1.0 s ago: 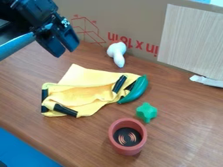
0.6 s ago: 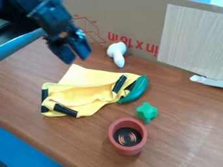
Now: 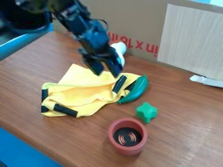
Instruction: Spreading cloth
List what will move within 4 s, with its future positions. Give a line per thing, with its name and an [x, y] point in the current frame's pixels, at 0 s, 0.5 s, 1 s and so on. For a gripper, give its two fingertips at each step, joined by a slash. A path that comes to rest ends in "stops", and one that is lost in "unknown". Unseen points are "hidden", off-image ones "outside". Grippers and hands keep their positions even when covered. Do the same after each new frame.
yellow cloth with black tape: [87, 91] [87, 91] [87, 91] [87, 91] [84, 90] [81, 89] [77, 88] [71, 86] [63, 86]
green toy pepper: [136, 91] [136, 91] [137, 91] [137, 91] [139, 93] [140, 94] stops
black robot gripper: [98, 75]/[116, 77] [105, 80]/[122, 84] [111, 88]/[120, 88] [111, 92]/[114, 89] [88, 79]/[91, 74] [65, 65]/[68, 60] [45, 64]/[48, 59] [30, 58]/[34, 52] [19, 57]/[22, 51]

